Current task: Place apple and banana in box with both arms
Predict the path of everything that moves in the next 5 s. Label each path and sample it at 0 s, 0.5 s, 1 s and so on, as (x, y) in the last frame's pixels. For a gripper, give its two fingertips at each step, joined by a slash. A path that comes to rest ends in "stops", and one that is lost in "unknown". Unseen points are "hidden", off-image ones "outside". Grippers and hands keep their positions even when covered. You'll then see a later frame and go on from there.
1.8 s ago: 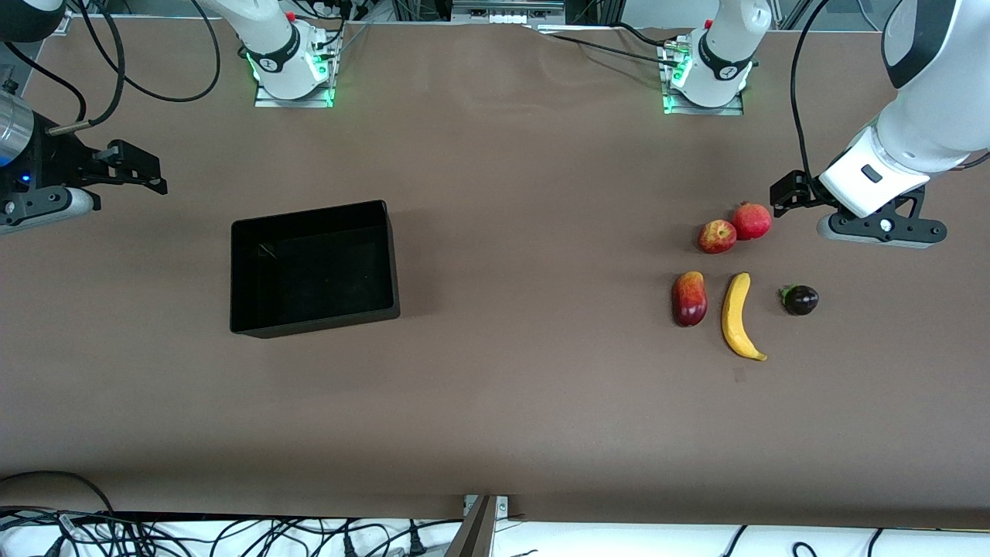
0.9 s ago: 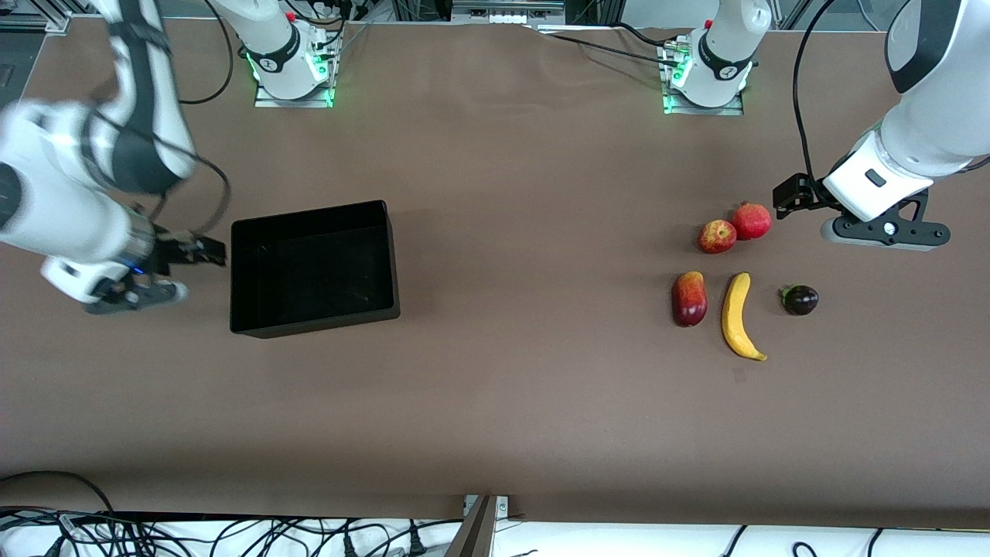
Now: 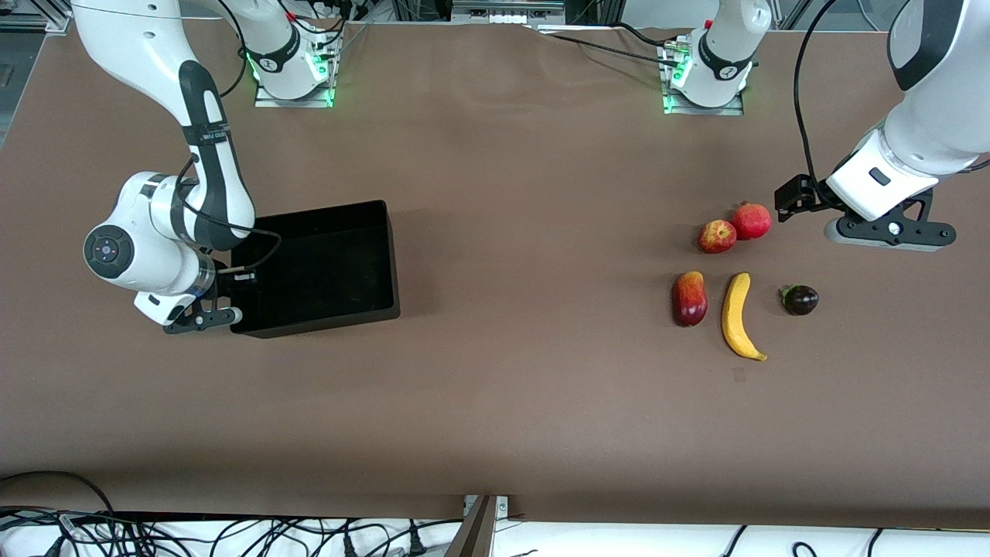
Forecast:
black box: (314, 269) (320, 268) (329, 271) (418, 264) (510, 257) (551, 257) (560, 257) stops
robot's left gripper: (781, 217)/(842, 222) (784, 221)/(845, 226) (784, 222)/(846, 227) (785, 222)/(847, 227) (785, 223)/(846, 228) (778, 226)/(839, 231) (761, 221)/(816, 226) (723, 231)/(771, 238) (703, 236)/(745, 245) (696, 236)/(735, 248) (705, 235)/(732, 244)
robot's right gripper: (229, 293)/(257, 288) (241, 292)/(246, 291) (250, 292)/(253, 292) (327, 287)/(330, 287) (431, 261)/(433, 261) (476, 260)/(479, 260) (472, 263)/(497, 264) (430, 265)/(475, 268) (303, 254)/(355, 253) (143, 182)/(200, 176) (123, 170)/(183, 165)

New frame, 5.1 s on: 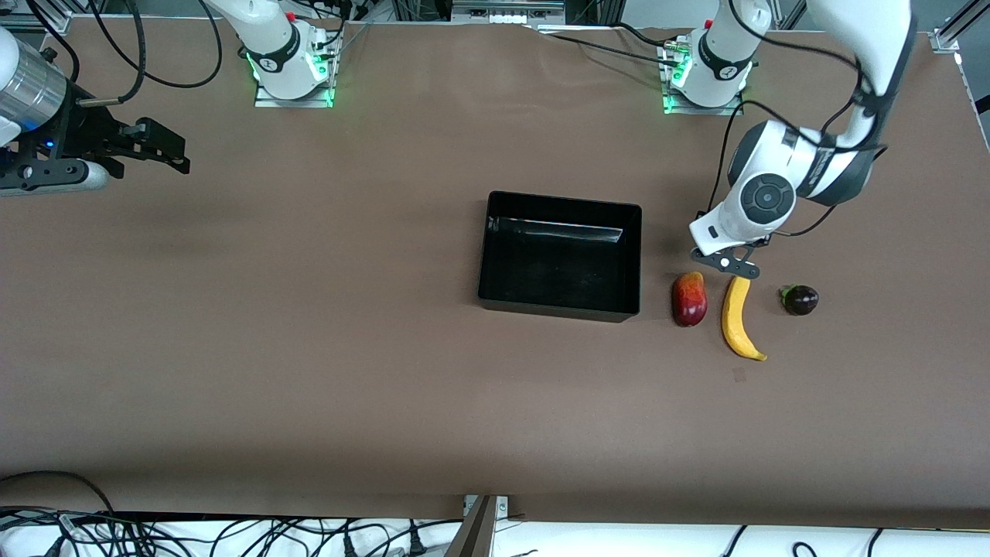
yellow banana: (738, 319) (738, 319) (738, 319) (738, 319) (738, 319) (738, 319) (738, 319) (735, 318) (727, 316) (624, 281) (555, 264)
robot's left gripper: (708, 232)/(736, 240) (631, 230)/(662, 234) (579, 244)/(607, 245) (591, 252)/(634, 249) (699, 282)/(746, 285) (711, 313)/(753, 322) (721, 317)/(760, 326) (722, 317)/(737, 321) (712, 306)/(728, 312) (602, 262)/(619, 266) (533, 264)/(547, 266)
robot's right gripper: (124, 172)/(185, 168) (113, 171)/(176, 168) (115, 179)/(179, 175) (135, 188)/(199, 182) (118, 189)/(181, 185) stops

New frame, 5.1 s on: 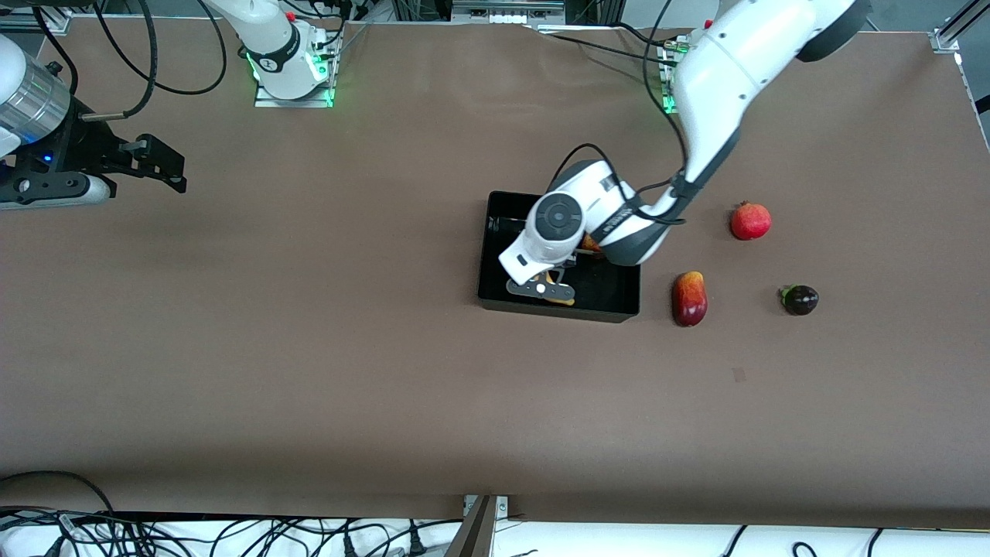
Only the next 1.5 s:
robot's left gripper: (530, 263)/(544, 265) (532, 272)/(571, 270) (646, 258)/(699, 254) (781, 229)/(842, 232)

